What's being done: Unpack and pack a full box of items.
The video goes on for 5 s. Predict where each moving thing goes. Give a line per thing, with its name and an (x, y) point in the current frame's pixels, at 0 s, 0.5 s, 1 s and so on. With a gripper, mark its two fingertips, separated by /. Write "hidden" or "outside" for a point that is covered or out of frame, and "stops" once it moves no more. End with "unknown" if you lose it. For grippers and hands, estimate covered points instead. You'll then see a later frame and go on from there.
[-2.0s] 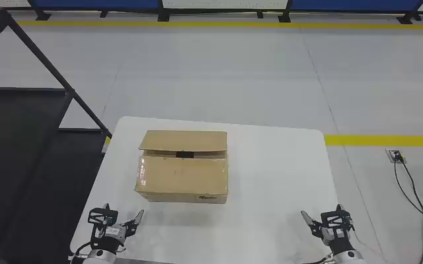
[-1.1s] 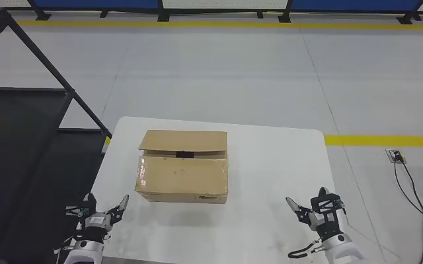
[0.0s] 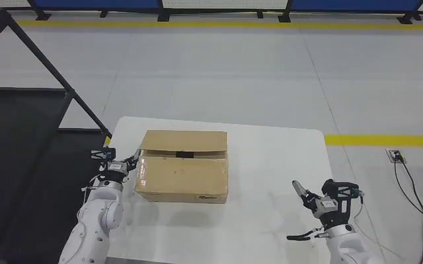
brown cardboard box: (184, 167) (184, 167) (194, 168) (195, 169) (195, 169) (195, 169) (195, 169) (194, 170) (192, 182) stops
robot's left gripper: (105, 148)/(143, 150) (114, 140)/(150, 144) (127, 139)/(162, 145) (121, 147)/(157, 150) (113, 159)/(150, 163) (115, 166)/(151, 174) (114, 171)/(150, 181) (101, 167)/(138, 174) (108, 176)/(136, 203) (124, 184)/(151, 212) (124, 185)/(151, 212)
robot's right gripper: (291, 182)/(329, 181) (288, 192)/(324, 186) (284, 194)/(317, 184) (280, 192)/(310, 182) (269, 186)/(293, 177) (249, 181)/(257, 170) (236, 178)/(243, 167) (245, 201)/(234, 178) (236, 252)/(232, 215) (238, 211)/(232, 191) (240, 169)/(231, 174)

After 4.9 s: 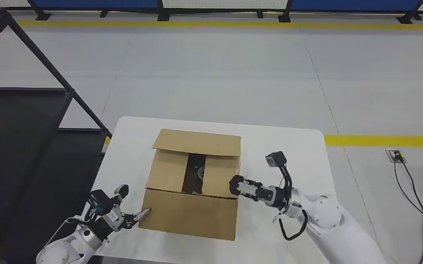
brown cardboard box: (192, 182) (192, 182) (193, 178) (194, 174) (194, 174) (194, 174) (194, 173) (194, 173) (192, 173) stops
robot's left gripper: (124, 185)/(151, 212) (124, 185)/(151, 212) (124, 185)/(151, 212) (124, 185)/(151, 212) (128, 186)/(155, 213) (129, 189)/(156, 215) (122, 185)/(149, 212) (100, 173)/(137, 185) (100, 175)/(136, 188) (102, 179)/(138, 200) (117, 170)/(154, 193)
robot's right gripper: (240, 187)/(231, 182) (235, 141)/(229, 159) (226, 111)/(229, 129) (227, 111)/(228, 131) (225, 100)/(233, 123) (219, 104)/(233, 125) (207, 100)/(216, 120) (174, 137)/(196, 146) (171, 139)/(190, 154) (166, 121)/(177, 142) (152, 124)/(164, 143)

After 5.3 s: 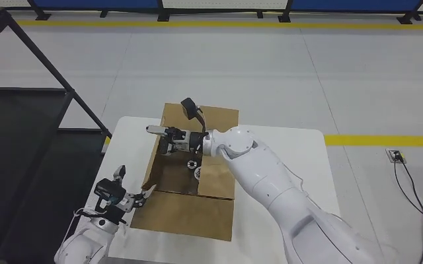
robot's left gripper: (121, 165)/(158, 186) (106, 162)/(146, 178) (77, 171)/(120, 177) (105, 174)/(141, 187) (108, 169)/(143, 186) (69, 152)/(116, 171) (143, 146)/(175, 172) (158, 148)/(186, 171) (194, 157)/(214, 165) (209, 158)/(225, 164) (226, 155)/(248, 179)
robot's right gripper: (148, 127)/(161, 145) (150, 132)/(161, 150) (184, 112)/(184, 126) (205, 108)/(199, 121) (212, 115)/(205, 126) (221, 119)/(213, 127) (261, 130)/(244, 135) (273, 136)/(255, 142) (288, 150)/(264, 146) (295, 153)/(270, 148) (305, 149)/(276, 145)

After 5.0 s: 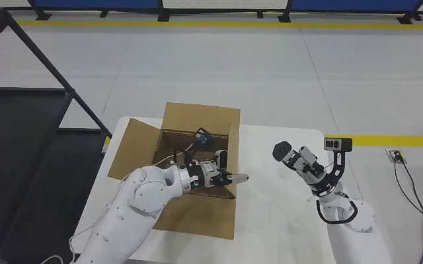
robot's left gripper: (226, 155)/(248, 179) (251, 172)/(274, 202) (250, 170)/(273, 201) (181, 143)/(206, 171) (115, 149)/(139, 169) (60, 171)/(84, 190) (60, 169)/(81, 185) (35, 170)/(50, 178) stops
robot's right gripper: (305, 149)/(276, 145) (314, 143)/(285, 140) (269, 138)/(267, 150) (262, 141)/(269, 155) (252, 130)/(257, 136) (190, 145)/(213, 134) (176, 168)/(205, 147) (181, 182)/(211, 159) (186, 182)/(215, 164) (194, 174)/(205, 167) (185, 167)/(197, 159)

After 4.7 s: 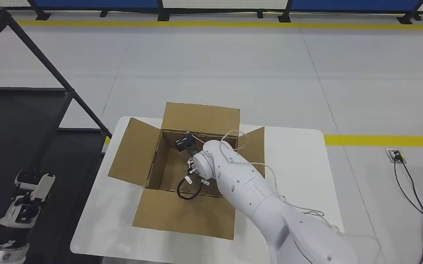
large silver metal cylinder: hidden hidden (224, 145) (305, 163) (314, 205) (305, 204) (304, 203) hidden (304, 203) stops
robot's left gripper: (35, 170)/(50, 178) (35, 170)/(50, 178) (35, 170)/(50, 178) (35, 170)/(50, 178) (35, 170)/(50, 178) (35, 170)/(50, 178) (35, 170)/(50, 178) (35, 170)/(50, 178) (35, 170)/(50, 178) (35, 170)/(50, 178) (41, 168)/(60, 177)
robot's right gripper: (190, 171)/(202, 164) (182, 164)/(194, 156) (199, 151)/(215, 145) (294, 158)/(313, 164) (305, 200)/(320, 208) (297, 201)/(311, 209) (289, 190)/(323, 208) (224, 147)/(273, 136) (169, 169)/(201, 148) (172, 174)/(203, 158) (170, 177)/(200, 161)

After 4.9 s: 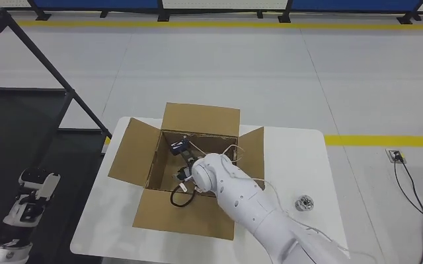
small metal cylinder: (192, 163) (192, 163) (192, 163) (187, 160) hidden hidden (193, 164) (192, 164) (192, 164) (187, 159) (181, 152)
robot's left gripper: (39, 168)/(55, 177) (43, 172)/(61, 181) (41, 175)/(61, 184) (40, 174)/(60, 183) (48, 170)/(68, 180) (52, 168)/(73, 177) (55, 167)/(77, 177) (50, 171)/(71, 179) (47, 173)/(69, 182) (45, 174)/(66, 183) (47, 172)/(68, 181)
robot's right gripper: (171, 177)/(202, 161) (175, 173)/(206, 159) (182, 165)/(199, 159) (185, 161)/(190, 158) (186, 165)/(190, 162) (191, 168)/(196, 165) (182, 172)/(204, 158) (184, 170)/(199, 162) (177, 173)/(205, 160) (185, 168)/(199, 162) (179, 156)/(184, 153)

